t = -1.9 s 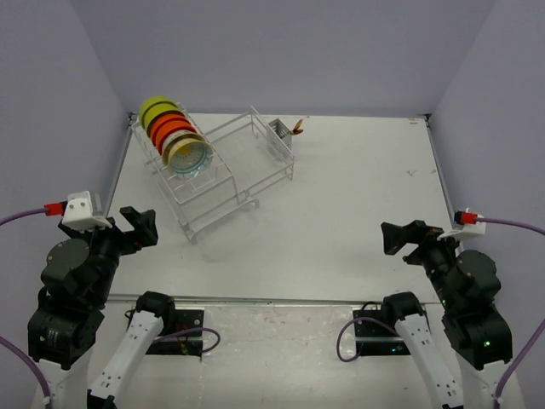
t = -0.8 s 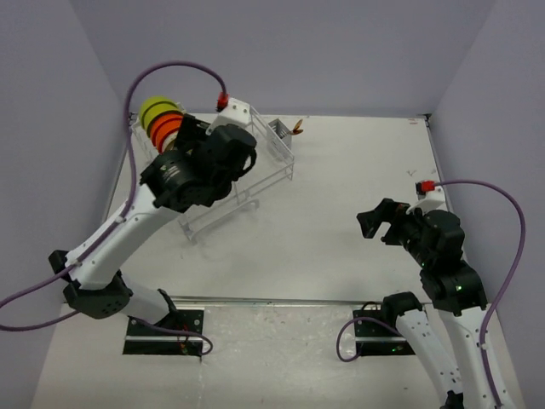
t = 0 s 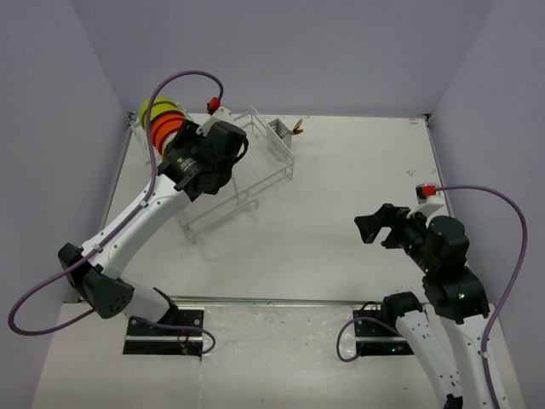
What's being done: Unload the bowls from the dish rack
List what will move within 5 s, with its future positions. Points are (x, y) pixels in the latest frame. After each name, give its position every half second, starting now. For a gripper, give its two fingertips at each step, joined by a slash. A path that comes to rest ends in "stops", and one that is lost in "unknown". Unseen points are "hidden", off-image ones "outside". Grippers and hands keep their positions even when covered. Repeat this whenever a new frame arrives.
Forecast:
blue patterned bowl with yellow centre: hidden hidden (190, 157) hidden (198, 141) (199, 142) (190, 156) (193, 158) hidden hidden (198, 168)
robot's left gripper: (168, 146)/(185, 152) (174, 147)/(179, 148) (173, 148)/(173, 149) (174, 146)/(174, 146) (183, 148)/(183, 148) (186, 152)/(186, 152) (193, 151)/(193, 151) (208, 157)/(216, 158) (158, 154)/(179, 153) (166, 155)/(179, 155) (164, 150)/(179, 149)
robot's right gripper: (357, 217)/(385, 217) (357, 216)/(385, 216) (356, 217)/(384, 217) (355, 215)/(383, 215) (347, 214)/(372, 211) (318, 202)/(335, 198) (285, 189)/(302, 183) (281, 188)/(301, 182) (283, 190)/(303, 184) stops

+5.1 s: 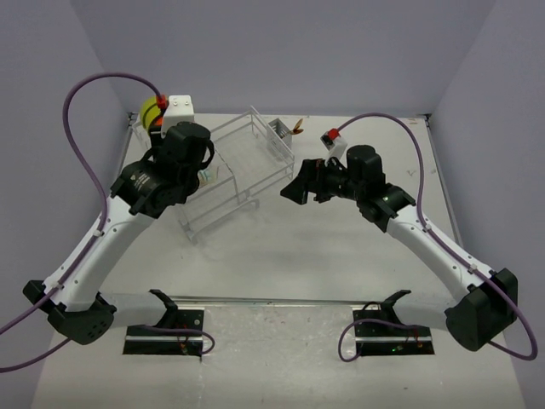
blue patterned bowl with yellow centre: (198, 168) hidden hidden (202, 170) (206, 173) (205, 172) (204, 172) (199, 164) (207, 169) (224, 174) (266, 193)
robot's left gripper: (166, 151)/(184, 149) (178, 162)/(194, 159) (177, 162)/(183, 161) (186, 159)/(186, 159) (191, 166)/(191, 166) (172, 161)/(188, 158) (177, 169)/(185, 167) (179, 161)/(179, 161) (185, 163)/(185, 163) (205, 164)/(205, 164) (204, 151)/(227, 158)
robot's right gripper: (282, 192)/(302, 187) (282, 193)/(303, 188) (283, 194)/(304, 188) (282, 194)/(303, 188) (279, 193)/(300, 188) (279, 191)/(299, 187) (279, 193)/(300, 188) (278, 194)/(298, 189) (270, 193)/(288, 186) (244, 170)/(266, 164) (280, 188)/(280, 188)

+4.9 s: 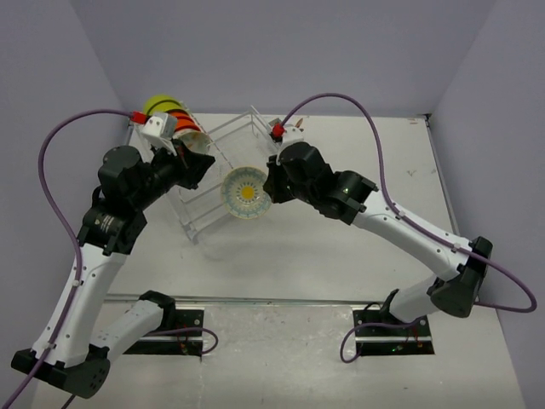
blue patterned bowl with yellow centre: (247, 193) (315, 193) (349, 193) stops
robot's left gripper: (213, 157)/(214, 158) (183, 134)/(217, 139) (178, 143)/(215, 153) (176, 138)/(203, 148) (180, 134)/(191, 138) (178, 134)/(181, 135) (173, 137)/(174, 137) (174, 137)/(177, 138) (175, 135)/(182, 138) (172, 135)/(172, 135) (176, 135)/(176, 135)
robot's right gripper: (266, 186)/(266, 185) (359, 186)/(360, 186) (353, 194)/(371, 204) (373, 166)/(400, 179) (369, 179)/(396, 188) (367, 181)/(394, 189) stops

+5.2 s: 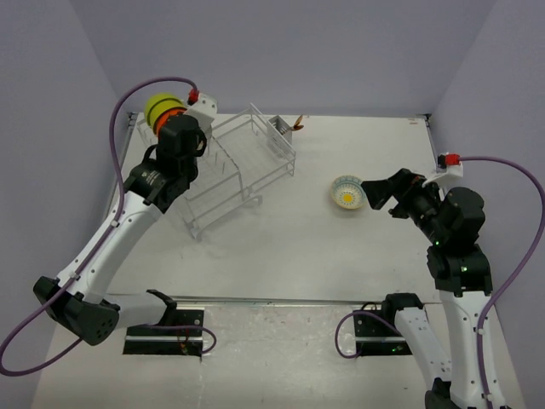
cream bowl with orange flower: (192, 139) (203, 140) (210, 145) (231, 150) (275, 158) (358, 166) (351, 183) (349, 190) stops
robot's left gripper: (174, 133)/(174, 133) (183, 137)/(183, 137) (183, 141)/(183, 141) (214, 147)/(214, 147) (214, 145)/(244, 151) (141, 140)/(181, 141) (151, 154)/(190, 160) (146, 149)/(186, 148) (150, 127)/(180, 131) (164, 130)/(182, 133) (164, 131)/(164, 131)
robot's right gripper: (364, 182)/(390, 187) (359, 180)/(383, 183) (301, 175)/(325, 173) (252, 154)/(281, 149) (277, 158)/(277, 158) (378, 178)/(378, 178) (362, 193)/(364, 194) (363, 169)/(390, 181) (367, 178)/(394, 187) (360, 188)/(385, 193) (358, 189)/(383, 192)

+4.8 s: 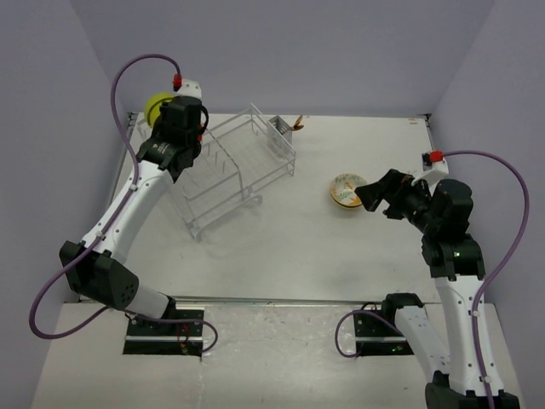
orange bowl: (183, 133) (190, 129) (225, 140) (295, 175) (306, 201) (305, 219) (304, 224) stops
orange bowl: hidden hidden hidden (175, 127) (175, 127) (175, 127) (175, 127) (176, 126) (179, 124) (183, 121) (191, 118)
robot's left gripper: (162, 130)/(170, 131) (167, 129)/(167, 129) (205, 131)/(205, 131) (288, 170)/(288, 170) (262, 161)/(293, 175) (146, 127)/(188, 122) (160, 136)/(196, 144) (155, 129)/(177, 134) (160, 125)/(165, 126) (159, 125)/(159, 125) (164, 117)/(164, 117)
robot's right gripper: (358, 189)/(383, 193) (357, 190)/(380, 192) (326, 189)/(348, 184) (315, 173)/(328, 170) (328, 194)/(330, 193) (312, 226)/(320, 226) (313, 204)/(342, 203) (325, 218)/(352, 214) (324, 220)/(351, 215) (323, 221)/(349, 216) (321, 220)/(347, 215)

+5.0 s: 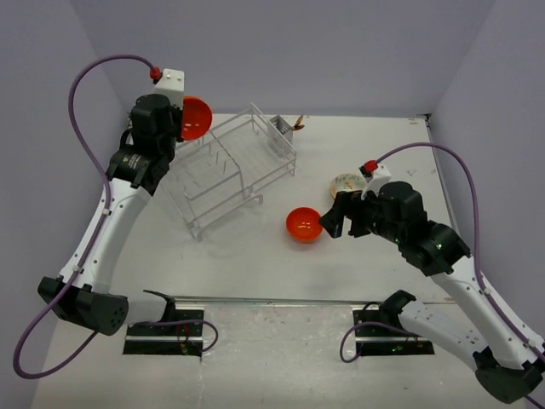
orange bowl: (192, 118) (283, 154) (299, 169) (310, 206) (304, 221) stops
lime green bowl: hidden (171, 118) (171, 118) (171, 118) (171, 118) (171, 118) (171, 118) hidden hidden hidden (290, 157)
robot's left gripper: (168, 118)/(168, 118) (266, 148)/(266, 148) (284, 166)/(284, 166) (208, 135)/(246, 139) (169, 137)/(210, 136) (161, 130)/(197, 133) (152, 109)/(180, 114) (156, 109)/(162, 110) (160, 110)/(160, 110) (190, 111)/(190, 111) (275, 155)/(275, 155)
robot's right gripper: (320, 219)/(346, 214) (300, 170)/(330, 167) (322, 170)/(323, 169) (331, 206)/(331, 206) (311, 223)/(330, 221) (331, 196)/(363, 194) (345, 219)/(375, 215) (342, 218)/(371, 212) (339, 216)/(367, 210) (327, 208)/(353, 198) (304, 166)/(331, 160)

